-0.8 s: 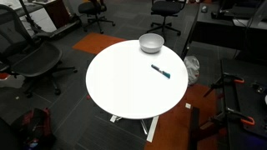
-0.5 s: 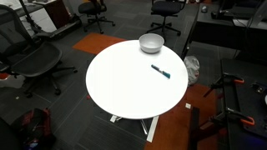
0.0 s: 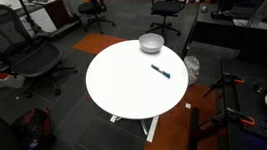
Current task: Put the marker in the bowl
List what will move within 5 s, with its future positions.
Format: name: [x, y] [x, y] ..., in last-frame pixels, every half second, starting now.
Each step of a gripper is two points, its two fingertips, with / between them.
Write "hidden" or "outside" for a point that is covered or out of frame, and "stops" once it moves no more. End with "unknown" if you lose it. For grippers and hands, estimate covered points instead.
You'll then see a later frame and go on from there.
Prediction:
gripper: [212, 3]/[218, 17] [203, 16]/[203, 30] [193, 31]/[186, 44] [186, 42]/[176, 53] [178, 47]/[169, 57] [172, 54]/[164, 64] [167, 59]/[159, 69] [165, 63]/[157, 72] [164, 64]/[156, 73] [163, 65]/[155, 74] [160, 69]/[155, 74]

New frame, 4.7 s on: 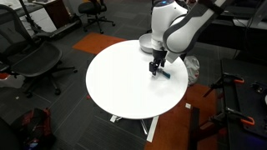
teal marker: [161, 71] [160, 68] [159, 64] [159, 59] [160, 45] [162, 32] [162, 25] [158, 26] [153, 30] [151, 35] [150, 42]
gripper: [162, 66]/[155, 74] [158, 70]/[155, 73] [157, 70]/[155, 71] [156, 58]/[155, 59] [157, 43]/[156, 45] [161, 30]/[159, 32] [160, 22]/[159, 23] [155, 25]/[154, 27] [151, 28]/[150, 30] [148, 34]/[147, 36] [149, 33]/[145, 39]

